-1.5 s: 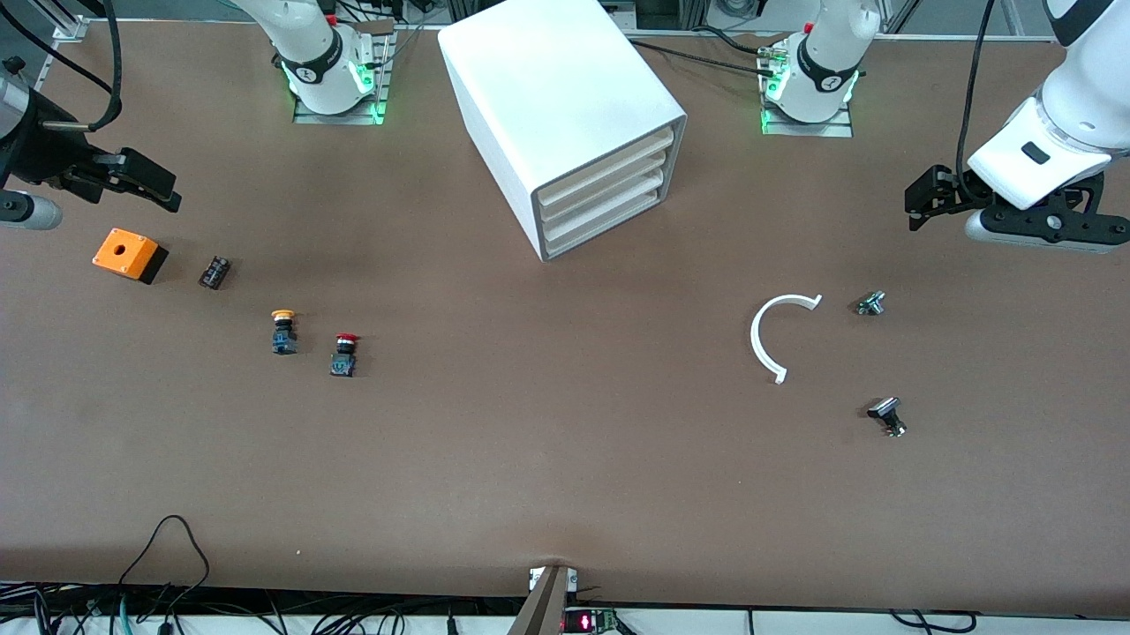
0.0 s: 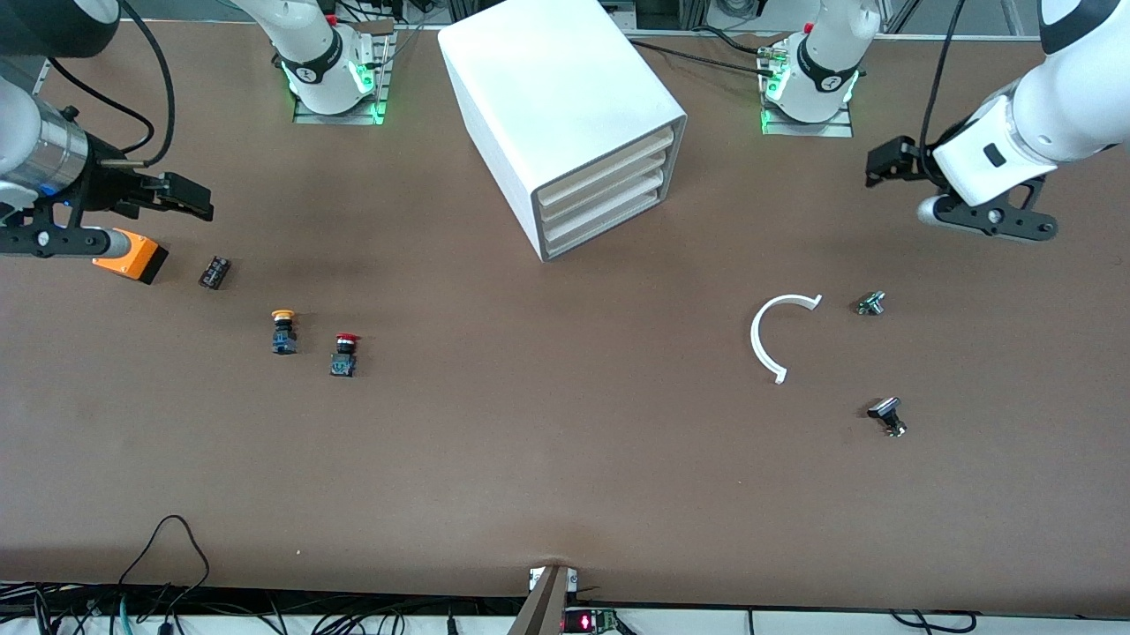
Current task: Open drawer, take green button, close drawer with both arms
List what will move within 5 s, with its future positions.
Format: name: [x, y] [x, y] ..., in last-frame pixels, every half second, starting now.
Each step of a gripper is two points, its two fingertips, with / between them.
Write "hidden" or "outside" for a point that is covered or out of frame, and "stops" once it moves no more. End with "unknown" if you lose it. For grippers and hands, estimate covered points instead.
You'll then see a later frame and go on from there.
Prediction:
green push button: hidden hidden hidden hidden hidden hidden hidden hidden [584, 213] [599, 234] [619, 265]
white drawer: [579, 176] [579, 176] [579, 176] [579, 176] [579, 176] [579, 176] [579, 176] [579, 176] [585, 184] [602, 208] [622, 237]
robot's left gripper: [869, 179]/[933, 192] [811, 144]/[859, 174] [765, 157]/[792, 187] [702, 228]/[716, 251] [669, 228]/[668, 255] [652, 203]/[647, 229] [628, 190]/[624, 208] [619, 192]/[618, 196] [623, 202]/[622, 206] [645, 239]/[644, 243] [668, 269]/[668, 273]
robot's right gripper: [140, 213]/[208, 215] [166, 242]/[230, 244] [195, 264]/[258, 264] [234, 277]/[294, 281] [273, 283]/[329, 293] [298, 282]/[354, 294] [325, 278]/[378, 294] [336, 279]/[389, 297] [367, 282]/[419, 301] [424, 297]/[474, 316] [493, 308]/[542, 325]

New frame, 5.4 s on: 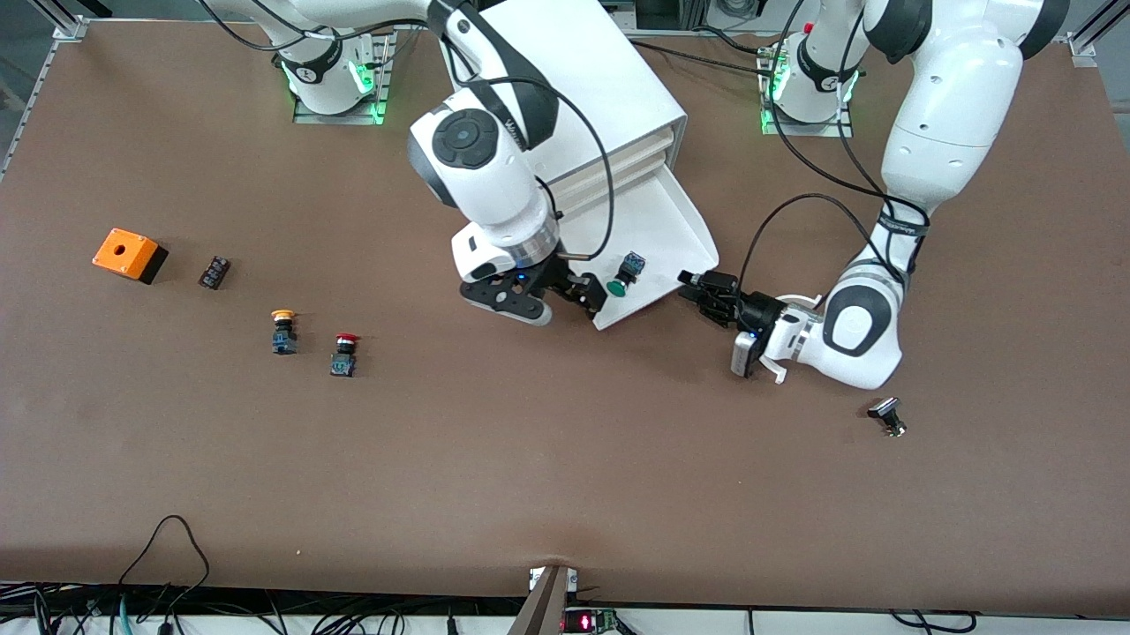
green push button: [625, 273] [625, 273] [625, 273] [625, 273] [625, 273] [588, 286] hidden hidden hidden [388, 302] [388, 302]
robot's left gripper: [679, 276]/[680, 289] [746, 279]/[751, 312] [820, 282]/[844, 318] [867, 273]/[922, 301] [904, 270]/[974, 285] [936, 246]/[1007, 252] [928, 230]/[998, 234] [910, 231]/[977, 230] [829, 292]/[885, 291] [752, 333]/[797, 313] [685, 327]/[725, 301]
robot's right gripper: [542, 300]/[592, 315] [582, 280]/[631, 293] [595, 267]/[642, 278] [606, 272]/[651, 284] [623, 274]/[642, 280] [597, 272]/[619, 278] [457, 315]/[482, 317] [395, 311]/[417, 310] [376, 298]/[397, 298] [359, 302]/[401, 301] [303, 326]/[357, 326]

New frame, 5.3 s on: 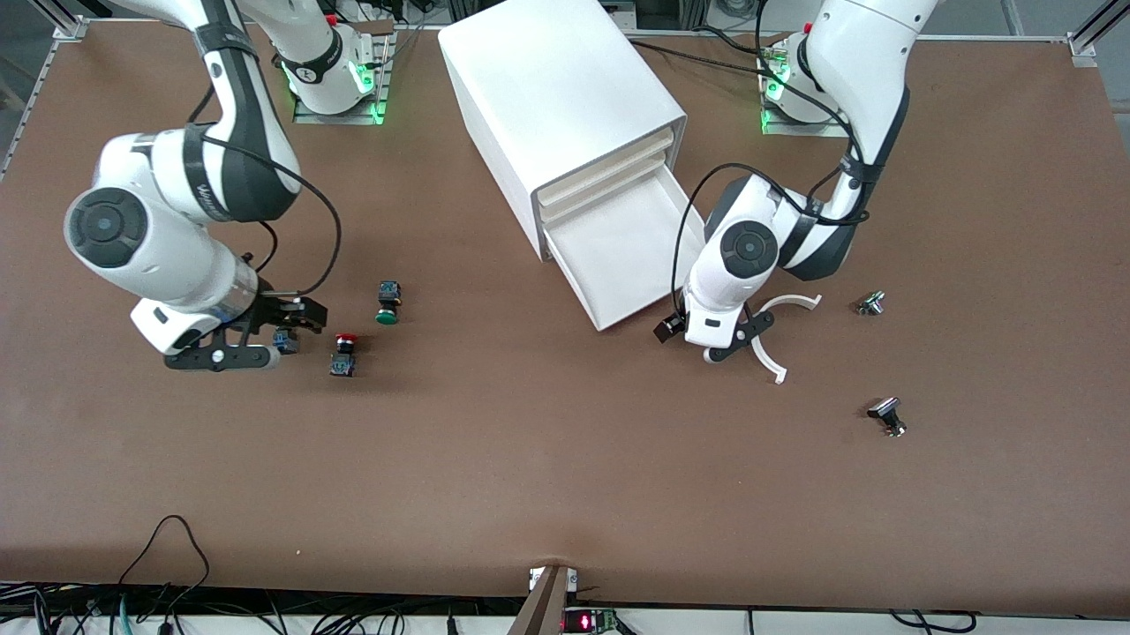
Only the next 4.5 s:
white drawer: [629, 245] [624, 240] [608, 217] [591, 194] [579, 176] stops
robot's left gripper: [666, 332]/[703, 307] [644, 317]/[679, 292] [615, 281]/[652, 258] [590, 246]/[629, 226] [581, 233]/[621, 214] [629, 257]/[675, 243] [741, 287]/[802, 285] [857, 281]/[926, 291] [905, 264]/[979, 273] [928, 250]/[1002, 255]
robot's right gripper: [259, 328]/[316, 328] [187, 316]/[248, 316] [128, 267]/[197, 276] [107, 241]/[179, 253] [90, 241]/[162, 246] [73, 227]/[147, 235] [121, 225]/[189, 232] [133, 199]/[202, 206] stops

